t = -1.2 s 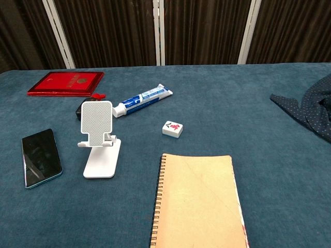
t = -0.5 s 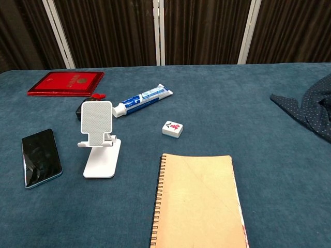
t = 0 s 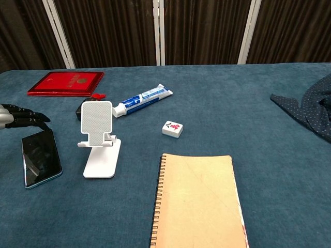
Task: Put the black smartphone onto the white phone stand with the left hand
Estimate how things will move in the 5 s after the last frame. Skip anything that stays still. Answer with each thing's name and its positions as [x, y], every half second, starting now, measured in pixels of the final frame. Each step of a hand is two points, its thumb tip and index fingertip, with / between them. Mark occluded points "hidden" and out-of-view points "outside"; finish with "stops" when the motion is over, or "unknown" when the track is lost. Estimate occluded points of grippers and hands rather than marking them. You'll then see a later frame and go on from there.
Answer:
black smartphone: [41, 158] [41, 158] [36, 161] [29, 130] [56, 71] [91, 75] [97, 90] [95, 99] [97, 103] stops
left robot hand: [0, 163]/[50, 130] [15, 175]/[63, 144] [19, 175]/[55, 151] [13, 148]/[49, 123] [40, 88]/[74, 63] [73, 90]/[114, 73] [78, 103]/[122, 90] [77, 111]/[121, 100] [78, 113]/[123, 104] [77, 111]/[128, 99] [76, 107]/[136, 91]

